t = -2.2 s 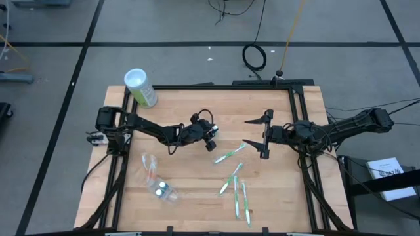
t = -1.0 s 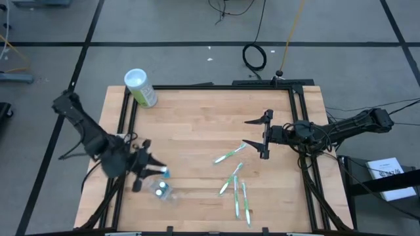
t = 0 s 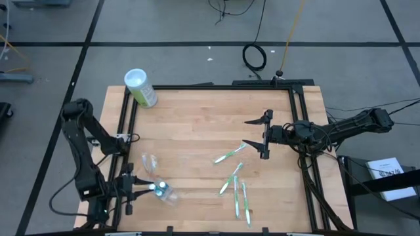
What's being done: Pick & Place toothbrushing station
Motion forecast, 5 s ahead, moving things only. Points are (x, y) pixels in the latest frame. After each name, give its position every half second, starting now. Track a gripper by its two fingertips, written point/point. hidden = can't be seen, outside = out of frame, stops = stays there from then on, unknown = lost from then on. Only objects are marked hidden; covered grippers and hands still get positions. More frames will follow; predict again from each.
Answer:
robot's left gripper: (153, 185)/(153, 189) (154, 183)/(154, 188) (151, 185)/(151, 189) (152, 185)/(152, 189) (154, 187)/(154, 191) (155, 186)/(155, 192) (154, 183)/(155, 193) (154, 162)/(155, 171) (191, 142)/(189, 152) (172, 119)/(173, 128) (157, 120)/(158, 127)
robot's right gripper: (243, 139)/(245, 123) (243, 139)/(245, 123) (243, 139)/(245, 123) (243, 139)/(245, 123) (243, 139)/(245, 123) (243, 139)/(245, 123) (243, 139)/(245, 123) (243, 139)/(245, 123) (243, 140)/(244, 123) (242, 142)/(243, 125) (241, 155)/(243, 141)

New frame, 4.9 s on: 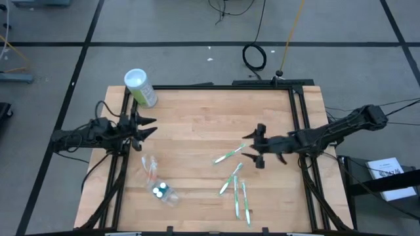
green and white toothbrush: (230, 153) (230, 153) (230, 153) hidden hidden (254, 155) (254, 154) (252, 151) (251, 148) (249, 145) (252, 144)
green and white toothbrush: (231, 178) (231, 178) (231, 178) (231, 178) (244, 178) (247, 178) (248, 174) stops
robot's right gripper: (241, 153)/(243, 138) (235, 160)/(236, 147) (223, 166)/(222, 153) (226, 176)/(224, 163) (249, 175)/(249, 162) (260, 169)/(264, 156) (269, 158)/(277, 149) (260, 138)/(269, 130) (243, 132)/(252, 124) stops

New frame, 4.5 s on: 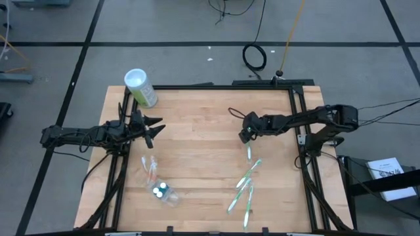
green and white toothbrush: (249, 145) (252, 144) (255, 142) (230, 145) (208, 165) (201, 163) (198, 151) (199, 142) (199, 139) (199, 139) (196, 142)
robot's left gripper: (163, 119)/(166, 125) (163, 119)/(166, 125) (163, 119)/(166, 125) (163, 119)/(166, 125) (163, 119)/(166, 125) (163, 119)/(166, 125) (165, 116)/(167, 121) (183, 130)/(182, 138) (194, 130)/(194, 142) (194, 134)/(194, 138) (188, 133)/(188, 134)
robot's right gripper: (243, 132)/(252, 126) (244, 132)/(250, 128) (243, 131)/(245, 129) (218, 137)/(218, 136) (204, 167)/(203, 165) (193, 172)/(192, 170) (189, 151)/(189, 149) (190, 142)/(190, 140) (190, 138)/(190, 136) (190, 138)/(190, 136) (196, 145)/(196, 135)

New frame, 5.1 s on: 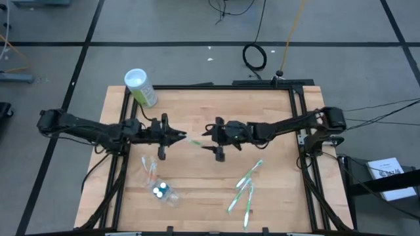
green and white toothbrush: (195, 142) (185, 163) (175, 183) (173, 190) (173, 192) (173, 195) stops
robot's left gripper: (186, 135)/(186, 136) (171, 155)/(171, 155) (170, 181)/(170, 181) (162, 176)/(162, 176) (169, 183)/(169, 183) (176, 182)/(174, 193) (186, 173)/(182, 187) (210, 155)/(208, 166) (218, 159)/(215, 171) (219, 151)/(217, 163) (219, 150)/(217, 161)
robot's right gripper: (201, 146)/(202, 135) (215, 142)/(216, 130) (226, 137)/(228, 125) (228, 137)/(228, 126) (228, 138)/(229, 126) (228, 138)/(229, 126) (237, 139)/(237, 127) (242, 145)/(242, 134) (251, 175)/(246, 166) (251, 208)/(247, 198) (251, 212)/(250, 210)

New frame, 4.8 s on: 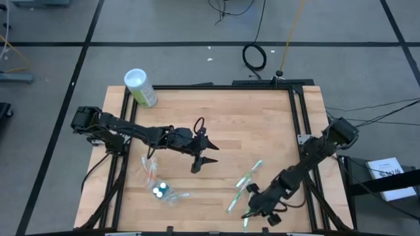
green and white toothbrush: (249, 174) (247, 170) (246, 165) (245, 161) (243, 150) (243, 145) stops
green and white toothbrush: (239, 195) (235, 185) (232, 174) (228, 163) stops
green and white toothbrush: (249, 206) (241, 194) (233, 183) (226, 171) stops
robot's left gripper: (219, 149)/(217, 161) (219, 150)/(217, 162) (218, 151)/(216, 162) (217, 151)/(216, 162) (214, 162)/(213, 174) (223, 152)/(224, 163) (237, 140)/(238, 151) (233, 135)/(235, 145) (233, 135)/(234, 146) (228, 139)/(230, 148) (228, 142)/(230, 152)
robot's right gripper: (254, 217)/(251, 212) (239, 194)/(239, 194) (238, 176)/(238, 176) (254, 162)/(254, 162) (238, 146)/(238, 146) (235, 136)/(235, 136) (249, 139)/(252, 131) (257, 141)/(261, 135) (248, 143)/(251, 138) (245, 136)/(246, 130) (245, 136)/(247, 130)

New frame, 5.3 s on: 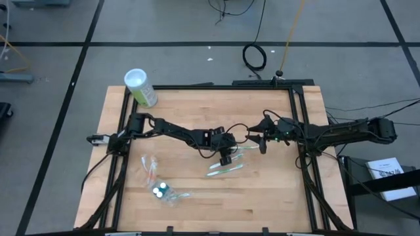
green and white toothbrush: (243, 147) (243, 140) (237, 141) (233, 136) (233, 134) (232, 134) (231, 134) (229, 139) (228, 141) (226, 141) (222, 141)
robot's left gripper: (227, 146)/(228, 151) (228, 142)/(228, 142) (220, 144)/(220, 144) (218, 139)/(218, 139) (218, 137)/(218, 137) (218, 137)/(218, 137) (218, 134)/(218, 137) (229, 127)/(230, 140) (235, 125)/(236, 137) (236, 133)/(236, 137) (237, 133)/(237, 133)
robot's right gripper: (245, 136)/(247, 130) (251, 115)/(254, 109) (254, 111)/(258, 106) (240, 132)/(241, 123) (228, 139)/(229, 128) (228, 135)/(228, 132) (228, 134)/(228, 133) (224, 142)/(224, 141) stops

